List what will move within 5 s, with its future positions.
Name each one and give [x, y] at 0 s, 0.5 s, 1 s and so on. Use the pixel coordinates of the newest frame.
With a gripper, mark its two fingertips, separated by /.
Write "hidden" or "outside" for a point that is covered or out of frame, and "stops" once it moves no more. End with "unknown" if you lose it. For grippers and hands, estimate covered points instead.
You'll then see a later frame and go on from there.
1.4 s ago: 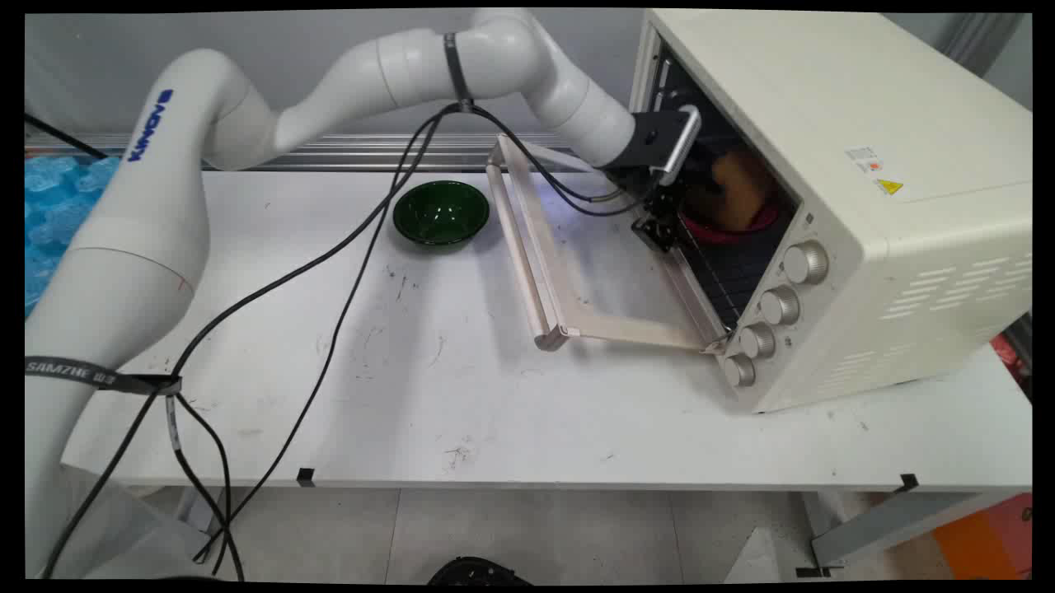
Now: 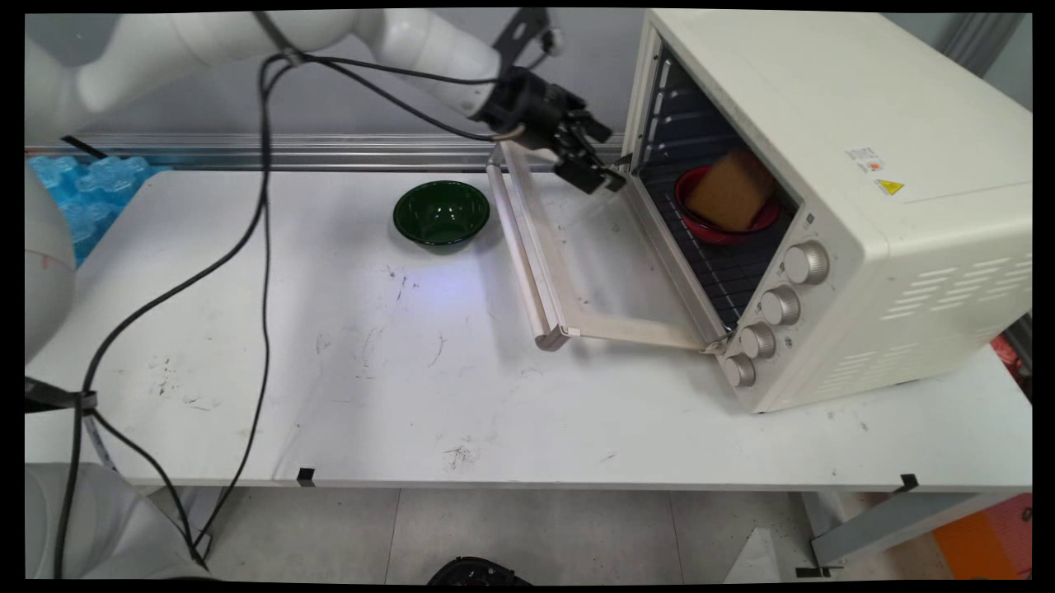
oven door with glass and handle: [597, 249] [597, 249] [597, 249] [597, 249] [597, 248] [598, 246] [599, 244] [602, 239] [615, 225] [634, 210] [649, 199]
black robot gripper: [608, 135]/[623, 183] [553, 137]/[571, 180] [526, 163]/[542, 199] [501, 191]/[515, 219] [482, 217]/[494, 238] [501, 229]/[511, 246] [519, 240]/[528, 254] [538, 243]/[546, 254] [557, 213]/[564, 225] [576, 180]/[582, 191] [588, 156]/[592, 168]

